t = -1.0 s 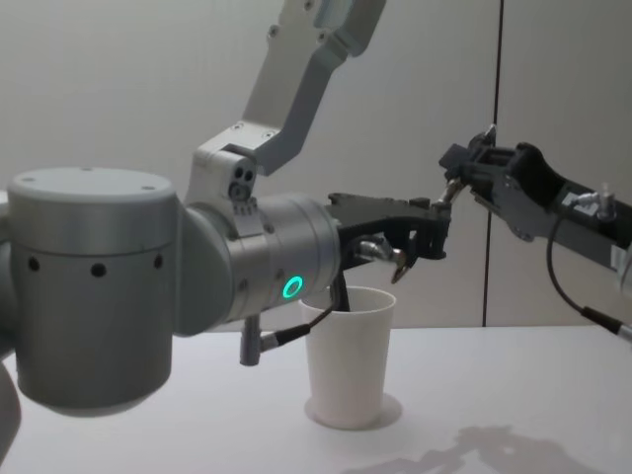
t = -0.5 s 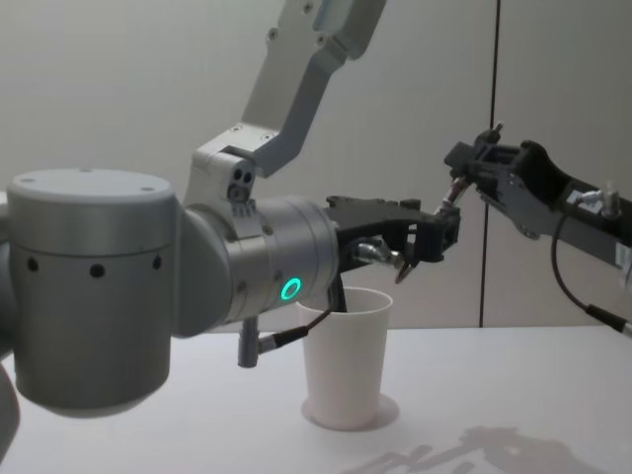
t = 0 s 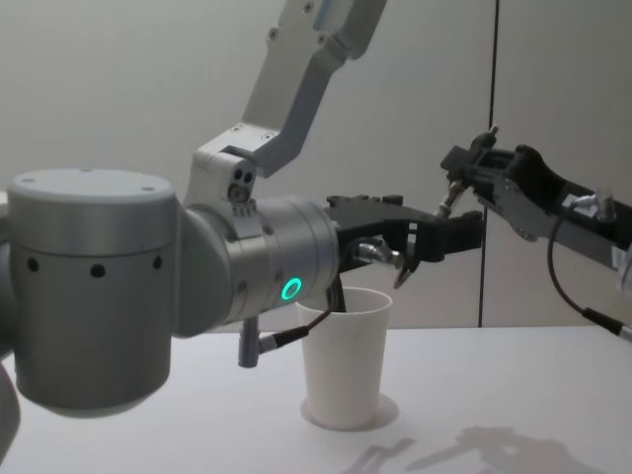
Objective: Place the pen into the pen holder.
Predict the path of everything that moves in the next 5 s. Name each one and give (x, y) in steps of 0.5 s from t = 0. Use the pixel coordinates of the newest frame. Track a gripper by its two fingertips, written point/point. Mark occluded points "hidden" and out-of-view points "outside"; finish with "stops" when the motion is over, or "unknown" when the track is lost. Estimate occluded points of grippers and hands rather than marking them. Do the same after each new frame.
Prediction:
black and silver pen: (445, 207) (448, 199) (450, 192) (447, 191) (445, 192) (447, 185) (443, 181) (438, 185) (424, 200) (409, 219) (394, 237)
right gripper: (451, 161)/(469, 157) (451, 153)/(467, 152) (449, 147)/(464, 148) (444, 147)/(458, 149) (442, 149)/(457, 150) (448, 142)/(462, 145) (446, 138)/(460, 142) (438, 144)/(452, 148) (423, 151)/(437, 155) (406, 158)/(421, 163) (389, 165)/(404, 170)

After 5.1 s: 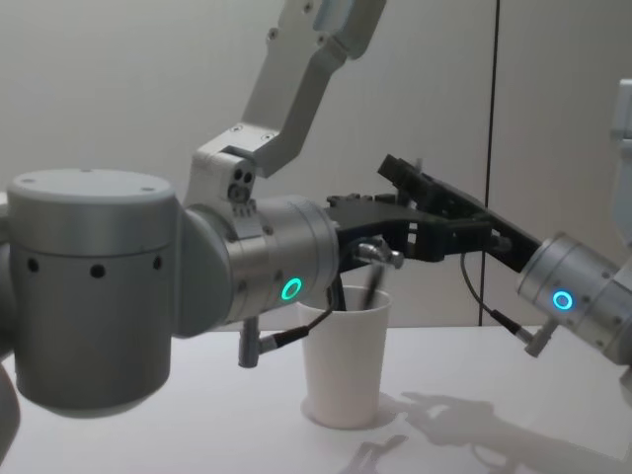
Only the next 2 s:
black and silver pen: (391, 241) (350, 328) (340, 354) stops
right gripper: (386, 166)/(401, 172) (378, 160)/(402, 202) (376, 156)/(411, 216) (391, 152)/(425, 216) (402, 152)/(436, 216)

